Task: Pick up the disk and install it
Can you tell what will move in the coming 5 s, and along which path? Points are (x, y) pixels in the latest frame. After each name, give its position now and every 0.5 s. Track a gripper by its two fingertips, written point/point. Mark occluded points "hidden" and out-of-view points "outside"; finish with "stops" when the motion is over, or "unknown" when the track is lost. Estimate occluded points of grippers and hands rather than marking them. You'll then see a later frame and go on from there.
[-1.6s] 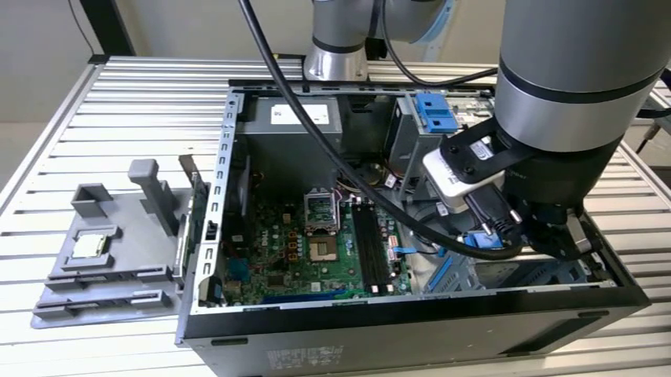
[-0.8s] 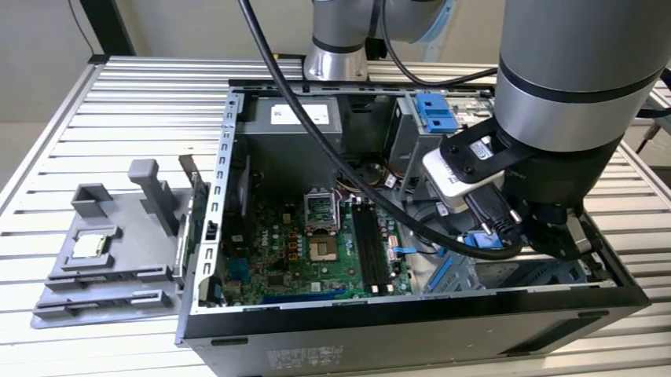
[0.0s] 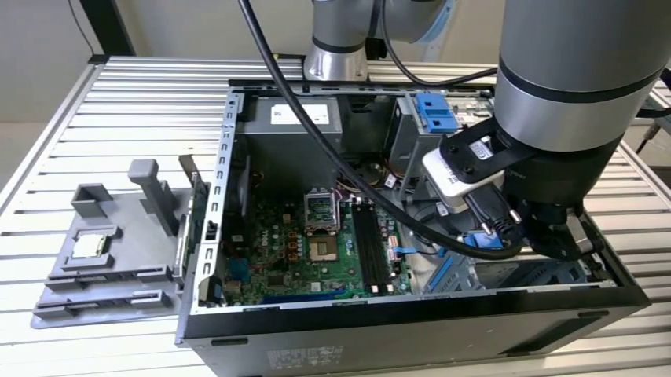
gripper: (497, 199)/(550, 267) (497, 199)/(550, 267) (498, 198)/(552, 266) (500, 198)/(554, 265) (501, 198)/(557, 266) (506, 201)/(565, 269) (517, 200)/(578, 268) (519, 204)/(581, 271) (519, 207)/(584, 274) stops

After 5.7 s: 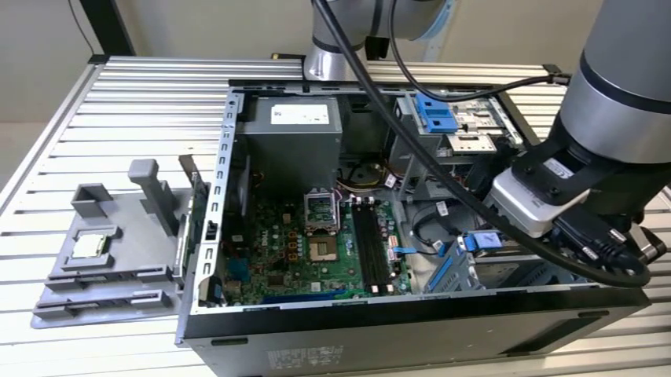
gripper: (521, 210)/(591, 273) (524, 214)/(597, 278) (525, 217)/(600, 281) (522, 218)/(598, 279) (520, 212)/(595, 272) (521, 212)/(596, 271) (521, 212)/(597, 271) (553, 246)/(553, 246) (553, 245)/(553, 245) (554, 244)/(554, 244) (544, 248)/(544, 248)

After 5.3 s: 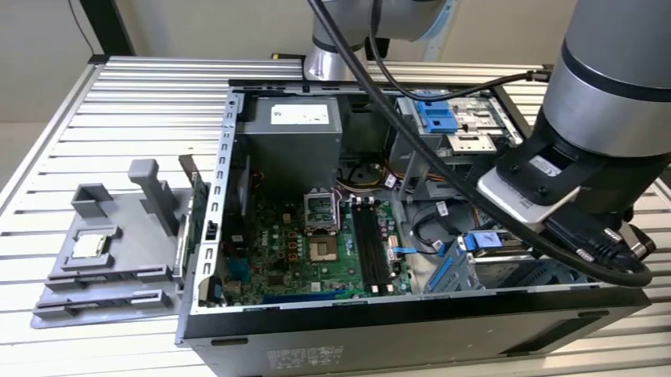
gripper: (537, 248)/(537, 248) (524, 248)/(524, 248) (522, 247)/(522, 247) (522, 246)/(522, 246) (523, 248)/(523, 248) (523, 248)/(523, 248) (522, 247)/(522, 247) (524, 251)/(524, 251) (526, 254)/(526, 254) (521, 245)/(521, 245) (515, 234)/(515, 234)

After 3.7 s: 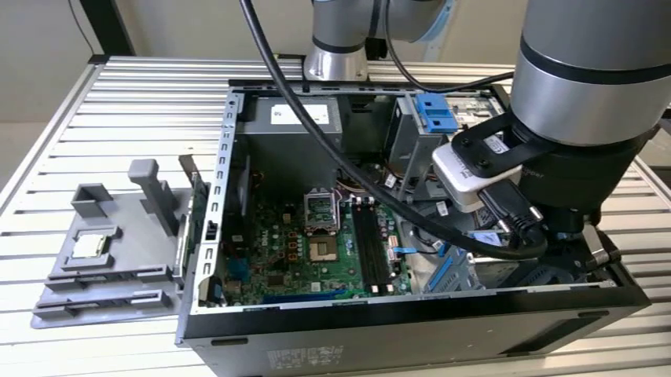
gripper: (525, 252)/(525, 252) (525, 254)/(525, 254) (517, 239)/(517, 239) (515, 235)/(515, 235) (514, 233)/(514, 233) (511, 227)/(511, 227) (516, 227)/(516, 227) stops

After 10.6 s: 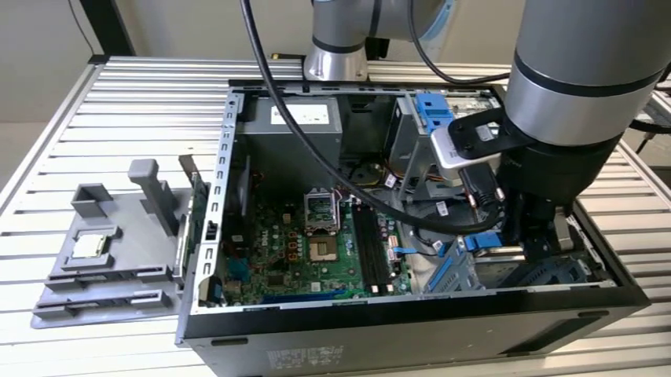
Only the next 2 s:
gripper: (506, 208)/(531, 259) (510, 186)/(548, 257) (520, 173)/(562, 245) stops

